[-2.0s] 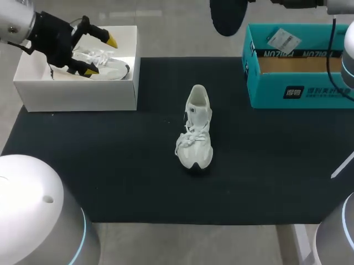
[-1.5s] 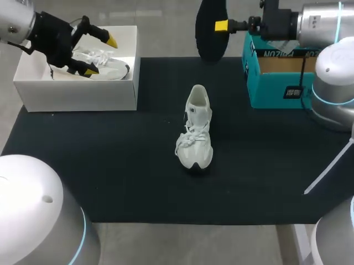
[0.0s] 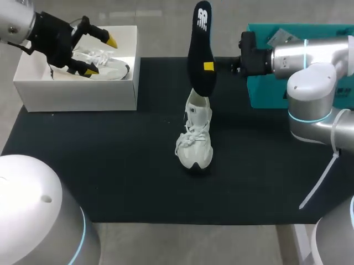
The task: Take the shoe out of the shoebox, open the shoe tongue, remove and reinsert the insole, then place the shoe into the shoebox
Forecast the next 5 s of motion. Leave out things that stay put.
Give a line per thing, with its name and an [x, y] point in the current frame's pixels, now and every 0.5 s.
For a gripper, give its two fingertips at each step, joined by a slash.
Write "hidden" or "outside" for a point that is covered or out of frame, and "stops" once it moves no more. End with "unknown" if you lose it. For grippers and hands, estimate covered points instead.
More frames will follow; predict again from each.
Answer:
black insole: [202, 51] [200, 58] [198, 65] [198, 74] [198, 86] [198, 89] [199, 91] [197, 90] [198, 98] [198, 104] [198, 105]
right gripper: [204, 66]/[204, 68] [202, 73]/[202, 75] [201, 80]/[201, 81] [199, 88]/[199, 89] [199, 99]/[199, 100] [200, 99]/[200, 98] [203, 91]/[204, 90] [203, 89]/[203, 89] [202, 96]/[203, 96] [203, 97]/[205, 95] [204, 91]/[204, 91]

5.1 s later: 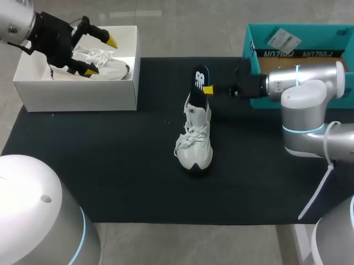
black insole: [197, 105] [195, 118] [195, 119] [195, 120] [195, 121] [194, 122] [194, 122] [194, 125] stops
right gripper: [204, 90]/[204, 91] [197, 104]/[198, 104] [199, 99]/[199, 99] [200, 94]/[201, 93] [200, 92]/[201, 91] [199, 95]/[200, 95] [198, 98]/[199, 98] [198, 103]/[198, 103] [200, 106]/[200, 105] [199, 105]/[199, 105] [197, 100]/[198, 101]

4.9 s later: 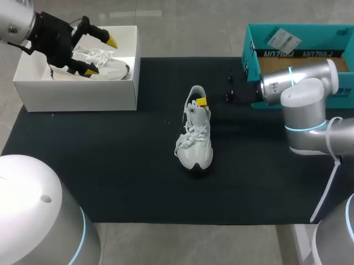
right gripper: [196, 102]/[197, 103] [201, 91]/[202, 92] [205, 88]/[206, 90] [203, 91]/[205, 92] [200, 95]/[202, 96] [198, 100]/[200, 101] [198, 105]/[200, 105] [195, 112]/[198, 112] [195, 118]/[198, 118] [197, 117]/[200, 117] [198, 115]/[200, 115]

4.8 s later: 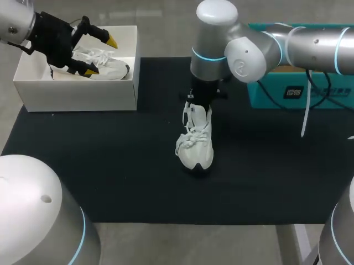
right gripper: [197, 116]/[200, 116] [198, 113]/[200, 113] [196, 114]/[199, 114] [197, 110]/[200, 110] [197, 112]/[199, 112] [196, 113]/[198, 113] [195, 111]/[202, 112] [187, 113]/[207, 113] [181, 115]/[210, 113] [179, 115]/[207, 113] [177, 118]/[206, 116]

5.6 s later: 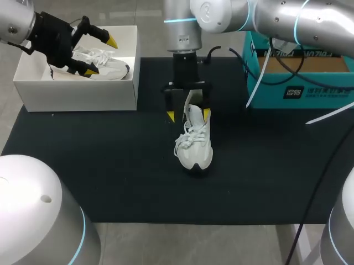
right gripper: [174, 123]/[205, 120] [180, 127]/[202, 126] [187, 130]/[200, 129] [199, 127]/[201, 127] [200, 121]/[203, 121] [198, 120]/[200, 120] [194, 116]/[196, 116] [196, 115]/[198, 115] [197, 115]/[199, 114] [194, 99]/[196, 98] [189, 86]/[191, 85]

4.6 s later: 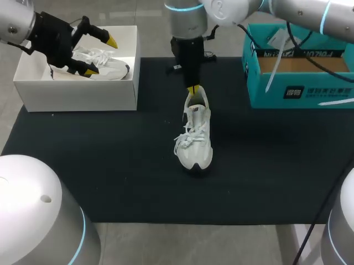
white sneaker: [195, 130] [195, 130] [195, 130] [195, 130] [195, 130] [195, 130] [195, 130] [195, 130] [195, 130] [196, 129] [192, 123]
right gripper: [193, 94]/[195, 94] [188, 83]/[190, 83] [190, 88]/[191, 87] [196, 91]/[191, 80] [199, 91]/[192, 74] [201, 91]/[194, 73] [200, 93]/[195, 74] [197, 98]/[194, 79] [196, 102]/[195, 86] [196, 102]/[196, 91] [196, 100]/[196, 94]

